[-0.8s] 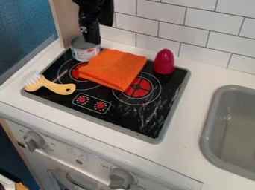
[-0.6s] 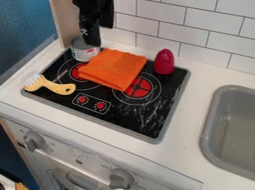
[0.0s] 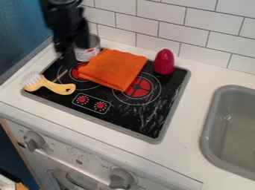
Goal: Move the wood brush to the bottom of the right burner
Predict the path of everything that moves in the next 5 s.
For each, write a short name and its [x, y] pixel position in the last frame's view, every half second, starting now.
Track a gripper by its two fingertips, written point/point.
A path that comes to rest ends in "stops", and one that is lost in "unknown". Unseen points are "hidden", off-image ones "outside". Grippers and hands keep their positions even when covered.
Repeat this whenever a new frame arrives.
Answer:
yellow wooden brush: [48, 84] [48, 84] [48, 84] [46, 84] [44, 84] [61, 80] [91, 73] [133, 101] [144, 116] [143, 119] [142, 119]
black robot gripper: [71, 68]/[84, 48] [56, 90]/[69, 70] [48, 96]/[62, 77] [47, 95]/[57, 80] [46, 94]/[52, 83] [62, 89]/[68, 79] [89, 82]/[98, 71] [125, 112]/[142, 106] [135, 126]/[155, 122] [129, 130]/[157, 127] [126, 118]/[159, 112]

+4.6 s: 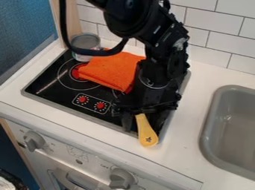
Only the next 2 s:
black robot gripper: [127, 130]/[158, 127] [126, 114]/[159, 108] [124, 98]/[161, 90] [124, 92]/[161, 82] [124, 92]/[161, 82]

